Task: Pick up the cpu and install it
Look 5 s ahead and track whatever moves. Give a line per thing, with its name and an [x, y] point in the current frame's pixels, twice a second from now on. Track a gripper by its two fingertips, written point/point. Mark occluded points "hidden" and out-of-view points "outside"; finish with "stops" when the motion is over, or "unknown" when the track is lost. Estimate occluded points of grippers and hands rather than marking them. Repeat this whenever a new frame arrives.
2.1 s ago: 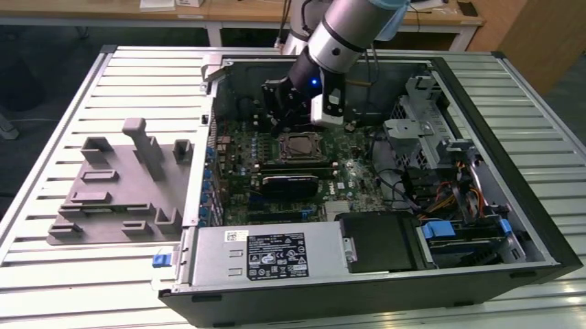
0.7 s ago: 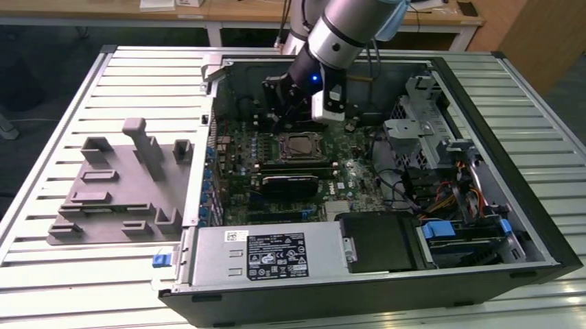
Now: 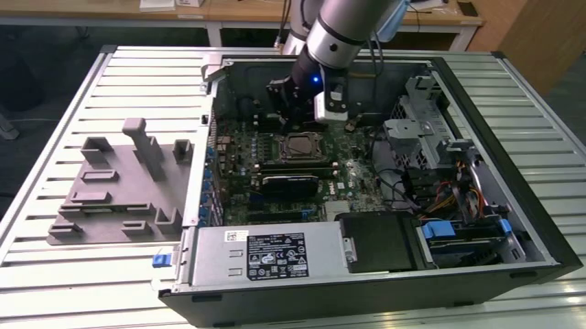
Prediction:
gripper: [285, 137]/[285, 136] [292, 137]/[292, 137] [296, 138]/[296, 138] [296, 138]/[296, 138] [296, 136]/[296, 136] [297, 134]/[297, 134] [297, 134]/[297, 134] [297, 135]/[297, 135] [297, 138]/[297, 138] [298, 141]/[298, 141] [300, 143]/[300, 143]

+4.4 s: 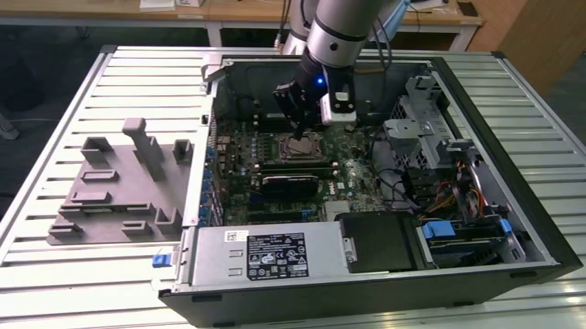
gripper: [298, 140]/[298, 140] [300, 143]/[300, 143] [301, 145]/[301, 145] [303, 147]/[303, 147] [304, 148]/[304, 148] [304, 150]/[304, 150] [304, 152]/[304, 152] [302, 152]/[302, 152] [300, 154]/[300, 154] stops

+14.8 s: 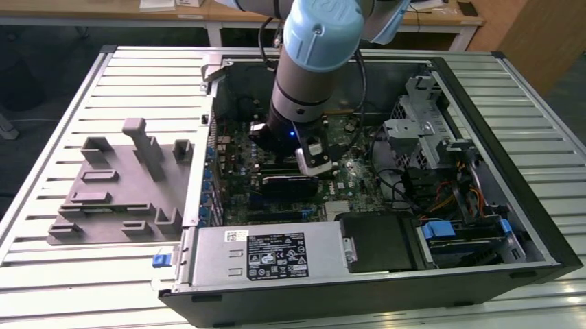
gripper: [279, 162]/[279, 162] [279, 162]/[279, 162] [279, 163]/[279, 163] [279, 163]/[279, 163] [279, 164]/[279, 164] [279, 162]/[279, 162] [279, 157]/[279, 157] [280, 155]/[279, 155] [280, 153]/[279, 153] [283, 153]/[283, 153] [291, 154]/[291, 154]

